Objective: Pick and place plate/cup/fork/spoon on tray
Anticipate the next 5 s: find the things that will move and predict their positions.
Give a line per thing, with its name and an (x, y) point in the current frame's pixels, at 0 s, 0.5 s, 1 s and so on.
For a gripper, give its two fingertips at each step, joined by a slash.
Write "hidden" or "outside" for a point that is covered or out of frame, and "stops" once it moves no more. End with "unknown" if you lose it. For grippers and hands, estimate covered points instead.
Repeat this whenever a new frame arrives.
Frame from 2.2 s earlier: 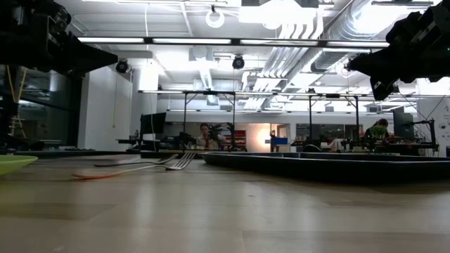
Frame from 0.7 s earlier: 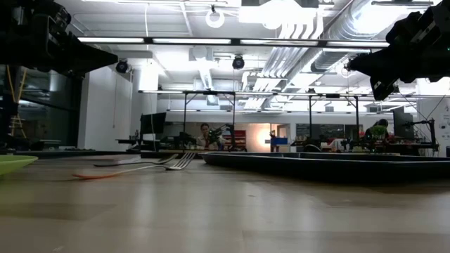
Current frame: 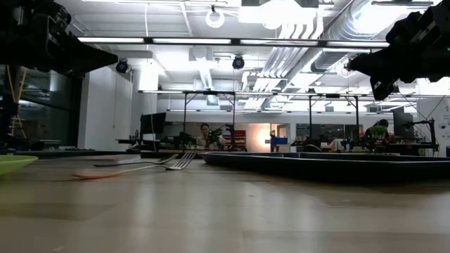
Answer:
green textured cup: hidden hidden hidden hidden hidden hidden hidden hidden (332, 47) (309, 91) (290, 126)
robot's right gripper: (351, 65)/(351, 65) (350, 47)/(350, 47) outside outside/(431, 2) outside outside outside outside (313, 36)/(313, 36) (300, 99)/(300, 99) (298, 107)/(298, 107)

